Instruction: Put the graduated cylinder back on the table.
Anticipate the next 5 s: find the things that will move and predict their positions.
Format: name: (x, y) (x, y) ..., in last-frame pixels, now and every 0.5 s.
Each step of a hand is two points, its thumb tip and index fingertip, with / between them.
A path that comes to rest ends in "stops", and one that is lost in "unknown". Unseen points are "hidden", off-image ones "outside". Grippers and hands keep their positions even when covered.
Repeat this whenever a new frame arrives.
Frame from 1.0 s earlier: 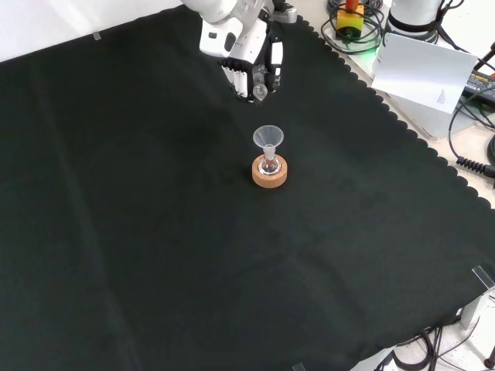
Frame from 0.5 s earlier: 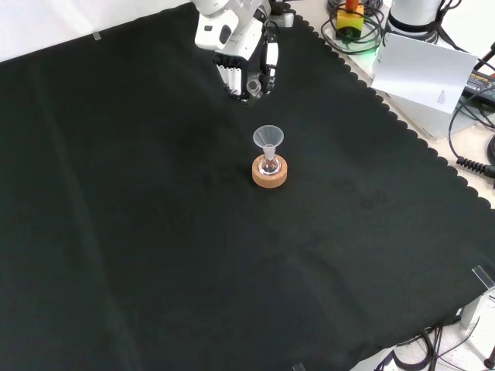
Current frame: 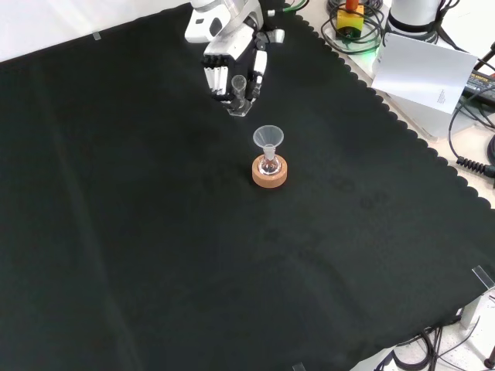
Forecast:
clear glass graduated cylinder: (239, 97) (228, 112) (216, 127) (208, 138) (205, 144) (204, 147) (204, 146) (204, 146) (203, 145) stops
white five-fingered robot hand: (250, 97)/(230, 99) (238, 113)/(219, 115) (227, 129)/(207, 130) (219, 141)/(199, 142) (217, 147)/(196, 146) (216, 149)/(195, 148) (217, 149)/(194, 148) (218, 149)/(194, 148) (221, 140)/(188, 137) (224, 124)/(177, 118) (227, 108)/(167, 100)

